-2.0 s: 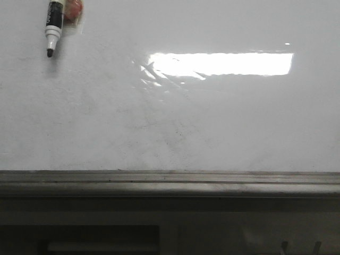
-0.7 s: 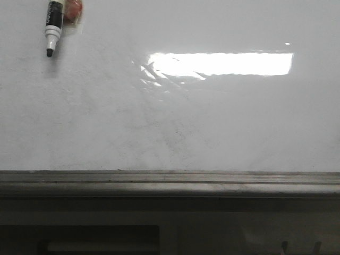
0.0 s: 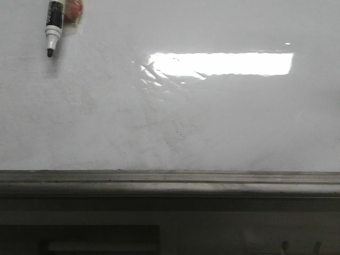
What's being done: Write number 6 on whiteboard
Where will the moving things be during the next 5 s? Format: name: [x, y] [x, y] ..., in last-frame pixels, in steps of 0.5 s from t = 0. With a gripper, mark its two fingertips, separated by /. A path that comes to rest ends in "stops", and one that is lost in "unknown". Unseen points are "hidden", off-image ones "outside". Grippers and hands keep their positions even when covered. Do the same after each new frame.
black marker with taped red magnet: [59, 19] [60, 19] [60, 19] [67, 23] [112, 38] [169, 50] [180, 48] [191, 31] hidden [260, 44] [234, 34]
left gripper: outside outside [87, 12]/[74, 5] [78, 24]/[68, 13] [115, 51]/[103, 37] [167, 74]/[154, 60] [178, 73]/[165, 59] outside outside outside outside
right gripper: outside outside outside outside [322, 2]/[325, 0] [255, 17]/[250, 5] [220, 18]/[218, 5] [238, 2]/[232, 0] outside [297, 22]/[283, 10] [271, 13]/[257, 2]

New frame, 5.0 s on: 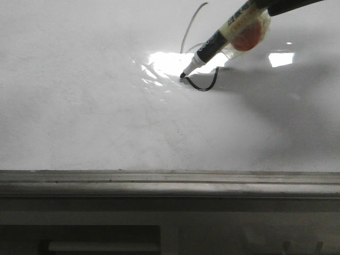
black marker with taped red magnet: [234, 34] [231, 33] [222, 25] [205, 19] [137, 15] [79, 25] [87, 30] stops
left gripper: outside [101, 2]/[90, 0] [218, 46]/[206, 30] [207, 34]/[199, 17] [151, 20]/[142, 8] [90, 36]/[83, 12] [99, 49]/[96, 2] outside outside outside outside
right gripper: [271, 13]/[257, 2] [282, 2]/[272, 0] outside outside outside outside outside outside outside outside outside

